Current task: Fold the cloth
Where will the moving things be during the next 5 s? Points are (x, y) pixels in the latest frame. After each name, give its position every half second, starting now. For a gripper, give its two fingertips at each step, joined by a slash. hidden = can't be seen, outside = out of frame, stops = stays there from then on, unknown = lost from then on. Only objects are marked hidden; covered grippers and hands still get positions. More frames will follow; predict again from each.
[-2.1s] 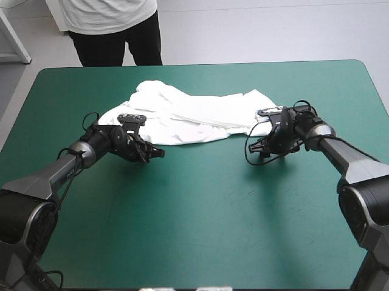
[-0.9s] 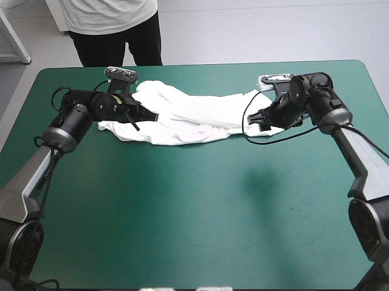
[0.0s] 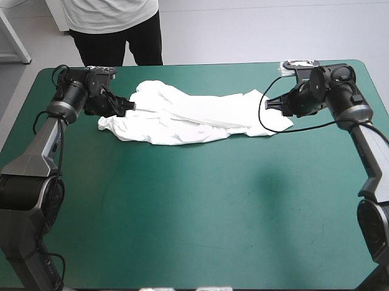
white T-shirt: (190, 115) (190, 115) (190, 115) (190, 115) (190, 115) (189, 116) (188, 112) (187, 106) (187, 141) (193, 164) (200, 175)
left gripper: (106, 113)/(123, 116) (94, 115)/(110, 118) (98, 122)/(113, 125) (99, 125)/(113, 127) (104, 125)/(111, 126) (103, 117)/(106, 118) (82, 88)/(86, 89) (52, 47)/(56, 50) (63, 85)/(66, 88) (87, 119)/(90, 121) (110, 144)/(113, 145)
right gripper: (283, 115)/(305, 113) (281, 116)/(302, 115) (276, 116)/(295, 116) (276, 120)/(293, 121) (281, 122)/(289, 123) (282, 120)/(285, 120) (300, 91)/(303, 90) (332, 45)/(335, 44) (323, 87)/(327, 86) (304, 122)/(308, 122) (287, 145)/(290, 145)

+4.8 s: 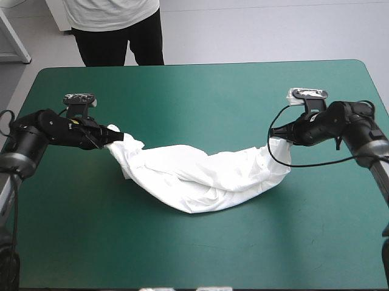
white T-shirt: (199, 174) (200, 176) (196, 177) (196, 177) (196, 177) (196, 177) (196, 177) (196, 177) (196, 177) (197, 170) (197, 156)
left gripper: (107, 138)/(110, 139) (115, 153)/(118, 154) (104, 154)/(124, 157) (68, 150)/(92, 152) (86, 156)/(106, 158) (98, 166)/(114, 167) (104, 166)/(112, 167) (108, 167)/(111, 167) (108, 167)/(111, 167) (102, 155)/(105, 155) (88, 129)/(91, 130)
right gripper: (289, 141)/(292, 141) (284, 153)/(287, 153) (279, 151)/(300, 150) (298, 146)/(323, 144) (304, 151)/(330, 151) (303, 150)/(328, 150) (288, 162)/(310, 161) (278, 175)/(297, 173) (277, 182)/(288, 180) (282, 167)/(286, 167) (292, 138)/(297, 137)

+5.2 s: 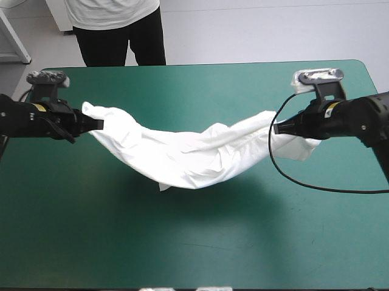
white T-shirt: (198, 152) (191, 150) (185, 149) (182, 163) (179, 182) stops
left gripper: (83, 120)/(86, 121) (53, 79)/(57, 81) (23, 38)/(27, 41) (54, 53)/(59, 55) (104, 112)/(108, 113) (115, 121)/(123, 122) (109, 136)/(125, 137) (98, 170)/(115, 171) (87, 204)/(105, 205) (82, 224)/(100, 226) (84, 225)/(101, 226)
right gripper: (296, 127)/(300, 126) (321, 85)/(325, 83) (345, 43)/(350, 40) (318, 61)/(322, 58) (272, 116)/(276, 115) (257, 122)/(267, 121) (256, 129)/(275, 128) (264, 141)/(285, 139) (273, 153)/(296, 151) (279, 160)/(302, 158) (279, 162)/(303, 159)

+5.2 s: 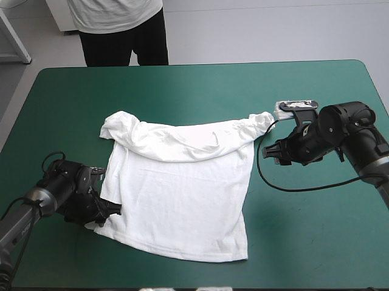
white T-shirt: (177, 184) (177, 184) (177, 184) (177, 184) (177, 184) (179, 175) (184, 149) (190, 114) (192, 103) (190, 104) (206, 67)
left gripper: (85, 225)/(102, 226) (98, 226)/(101, 226) (98, 226)/(101, 226) (98, 226)/(101, 226) (98, 226)/(101, 226) (98, 214)/(102, 214) (85, 149)/(89, 150) (61, 55)/(66, 58) outside outside outside
right gripper: (279, 162)/(303, 159) (265, 175)/(288, 171) (239, 228)/(261, 223) (228, 256)/(248, 252) (227, 260)/(236, 258) (235, 236)/(239, 235) (264, 157)/(269, 155) (302, 57)/(306, 54) outside outside outside

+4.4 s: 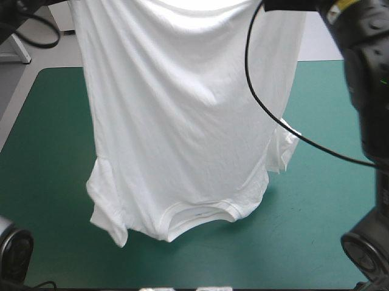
white T-shirt: (187, 113) (202, 76) (215, 52) (215, 78) (213, 83) (209, 93) (210, 111) (215, 142) (215, 163) (215, 170) (215, 170)
left gripper: outside outside (136, 13)/(140, 14) (149, 65)/(153, 66) (152, 98)/(155, 99) (147, 128)/(150, 129) (141, 160)/(144, 161) (139, 218)/(143, 219) (127, 241)/(132, 241) (110, 196)/(134, 198) (126, 152)/(145, 153)
right gripper: outside outside (278, 19)/(282, 19) (263, 67)/(266, 67) (261, 86)/(264, 86) (258, 104)/(262, 104) (266, 154)/(270, 154) (291, 213)/(295, 213) (300, 241)/(304, 241) (298, 192)/(323, 192) (299, 149)/(321, 149)

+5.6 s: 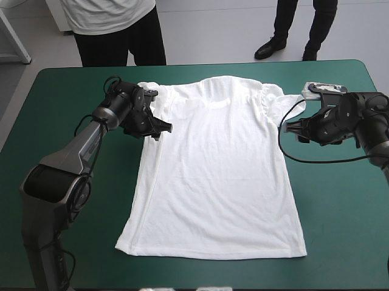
white T-shirt: (215, 170) (215, 170) (215, 170) (215, 170) (215, 170) (215, 167) (216, 164) (214, 118) (211, 90) (212, 74) (214, 59)
left gripper: (141, 138)/(158, 140) (140, 140)/(152, 142) (150, 141)/(153, 141) (150, 141)/(153, 141) (150, 141)/(153, 141) (149, 134)/(152, 134) (147, 126)/(150, 126) (128, 68)/(132, 70) (117, 36)/(122, 37) (125, 30)/(129, 31) (136, 27)/(140, 28)
right gripper: (301, 140)/(323, 141) (301, 140)/(323, 141) (298, 136)/(319, 137) (284, 128)/(304, 128) (270, 138)/(288, 137) (270, 128)/(282, 127) (273, 114)/(278, 113) (289, 63)/(292, 62) (299, 40)/(303, 40) (294, 36)/(298, 36) (286, 35)/(289, 35)

